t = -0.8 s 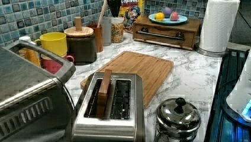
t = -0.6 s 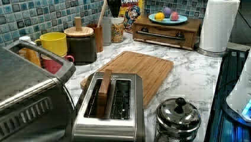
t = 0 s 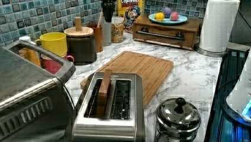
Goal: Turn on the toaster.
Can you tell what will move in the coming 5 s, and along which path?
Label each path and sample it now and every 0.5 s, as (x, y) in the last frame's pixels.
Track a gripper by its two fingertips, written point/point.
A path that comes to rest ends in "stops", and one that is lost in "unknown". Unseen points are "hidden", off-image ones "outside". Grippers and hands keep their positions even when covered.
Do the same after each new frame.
brown wooden block: (104, 97) (104, 97) (104, 97) (104, 97) (104, 97) (104, 97) (103, 98) (103, 100) (101, 106) (100, 109) (99, 110)
black robot gripper: (109, 22)/(109, 20) (114, 35)/(114, 33) (117, 45)/(117, 44) (112, 54)/(113, 52) (108, 57)/(109, 55) (110, 61)/(110, 59) (115, 69)/(115, 67) (118, 78)/(119, 76) (116, 86)/(116, 84) (114, 90)/(115, 88) (114, 90)/(114, 88)

